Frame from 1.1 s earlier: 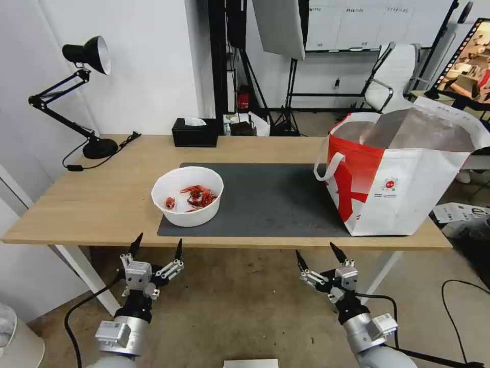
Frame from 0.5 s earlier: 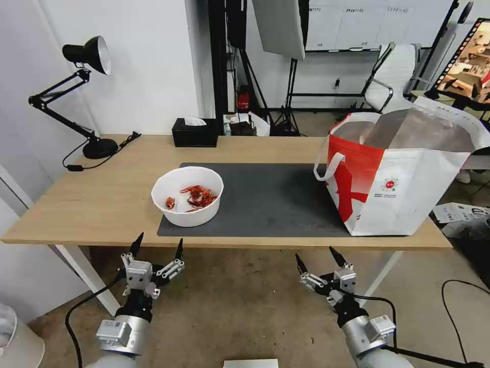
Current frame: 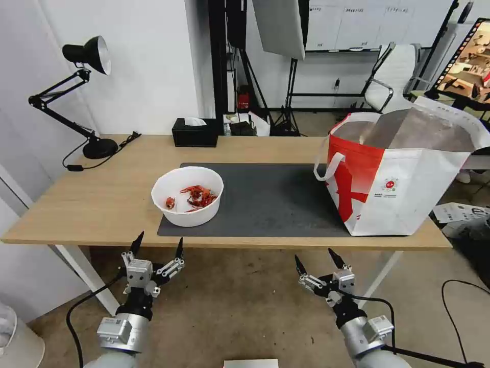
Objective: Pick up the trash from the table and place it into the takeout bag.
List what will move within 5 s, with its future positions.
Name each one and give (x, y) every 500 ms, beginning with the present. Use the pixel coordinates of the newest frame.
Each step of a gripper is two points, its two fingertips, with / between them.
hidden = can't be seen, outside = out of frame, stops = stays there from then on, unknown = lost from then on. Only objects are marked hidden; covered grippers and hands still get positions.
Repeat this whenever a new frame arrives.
white bowl with crayfish shells: (188, 196) (188, 196) (188, 196) (188, 196) (188, 196) (188, 196) (187, 198) (197, 179) (236, 128) (311, 89) (351, 92)
robot's left gripper: (141, 234)/(182, 239) (142, 235)/(182, 240) (135, 225)/(176, 229) (132, 186)/(164, 184) (137, 187)/(164, 183) (147, 197)/(169, 193) (155, 195)/(163, 193) (166, 174)/(166, 174) (206, 111)/(206, 111) (283, 63)/(283, 63) (344, 57)/(344, 57)

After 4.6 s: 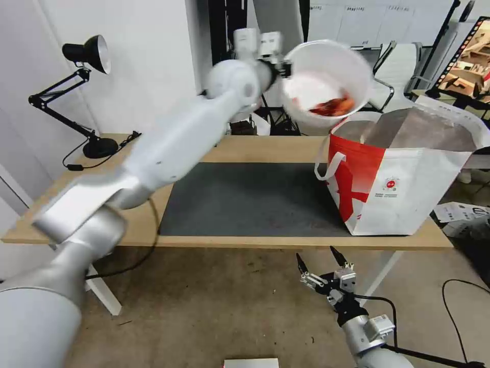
white bowl with crayfish shells: (327, 83) (357, 94) (384, 112) (394, 140) (390, 157) hidden hidden hidden hidden hidden hidden
robot's left gripper: (297, 61)/(298, 61) (347, 57)/(347, 57) (358, 76)/(358, 76) (374, 116)/(374, 116) (371, 127)/(381, 134) (343, 96)/(373, 114) (240, 115)/(275, 132) (185, 162)/(223, 175) (139, 204)/(183, 211) (136, 237)/(179, 239) (139, 246)/(180, 248)

